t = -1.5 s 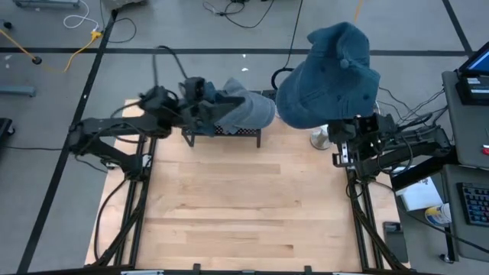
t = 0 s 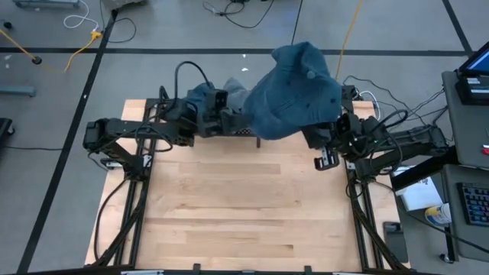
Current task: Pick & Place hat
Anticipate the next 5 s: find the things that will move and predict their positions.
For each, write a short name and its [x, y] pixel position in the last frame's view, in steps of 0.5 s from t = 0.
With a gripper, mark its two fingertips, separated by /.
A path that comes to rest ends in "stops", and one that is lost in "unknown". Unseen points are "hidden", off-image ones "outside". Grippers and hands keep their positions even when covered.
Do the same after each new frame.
blue baseball cap: [293, 93] [289, 109] [284, 125] [284, 129] [285, 130] [271, 112] [247, 86] [233, 70] [233, 93] [234, 101] [236, 104]
robot's left gripper: [256, 119]/[255, 119] [235, 115]/[235, 115] [233, 134]/[232, 134] [245, 138]/[245, 138] [241, 137]/[241, 137] [227, 116]/[226, 116] [210, 90]/[210, 90] [196, 71]/[196, 71] [195, 91]/[195, 91] [202, 102]/[202, 102] [203, 103]/[203, 103]
robot's right gripper: [299, 122]/[299, 120] [287, 145]/[284, 135] [302, 124]/[302, 115] [309, 139]/[303, 130] [298, 137]/[294, 128] [307, 126]/[306, 117] [311, 127]/[309, 119] [309, 116]/[310, 108] [290, 112]/[295, 96] [270, 113]/[274, 99] [268, 112]/[268, 111]

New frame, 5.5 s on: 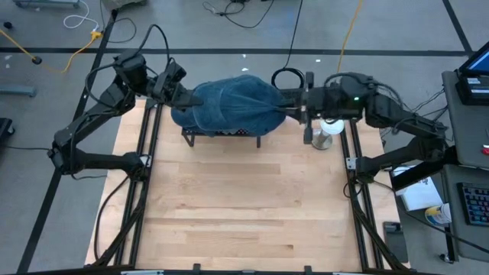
blue baseball cap: [239, 106] [250, 110] [260, 117] [247, 114] [207, 91] [191, 93] [193, 98] [195, 101] [197, 104] stops
robot's left gripper: [201, 103]/[201, 103] [202, 105]/[200, 103] [202, 91]/[197, 86] [178, 59]/[171, 62] [157, 49]/[148, 57] [157, 52]/[147, 60] [164, 55]/[154, 63] [169, 59]/[159, 66] [172, 62]/[163, 67] [177, 64]/[169, 68] [177, 64]/[169, 68]
robot's right gripper: [275, 109]/[275, 108] [282, 107]/[282, 106] [282, 108]/[282, 107] [249, 91]/[250, 90] [208, 63]/[209, 62] [193, 67]/[193, 66] [188, 80]/[189, 79] [196, 91]/[196, 90] [208, 98]/[209, 97] [215, 104]/[216, 103] [212, 106]/[214, 99]

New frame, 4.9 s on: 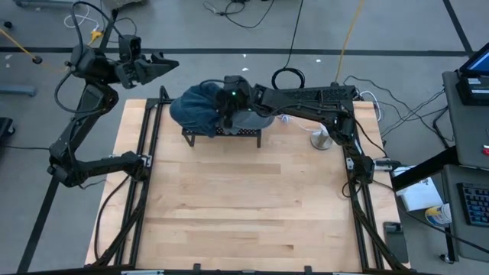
robot's left gripper: [177, 64]/[169, 68] [177, 64]/[169, 68] [181, 71]/[174, 78] [188, 95]/[186, 104] [191, 119]/[190, 129] [189, 123]/[189, 133] [183, 120]/[183, 130] [180, 119]/[180, 128] [174, 120]/[177, 128] [166, 111]/[172, 118] [175, 118]/[181, 125]
robot's right gripper: [213, 106]/[213, 101] [211, 97]/[214, 87] [225, 107]/[229, 97] [261, 136]/[264, 127] [289, 157]/[290, 148] [296, 157]/[297, 149] [300, 155]/[302, 147] [306, 150]/[309, 143] [312, 143]/[317, 136] stops

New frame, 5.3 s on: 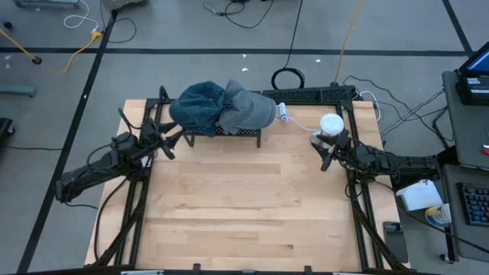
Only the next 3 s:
robot's left gripper: [179, 123]/[184, 131] [184, 128]/[188, 136] [187, 133]/[190, 141] stops

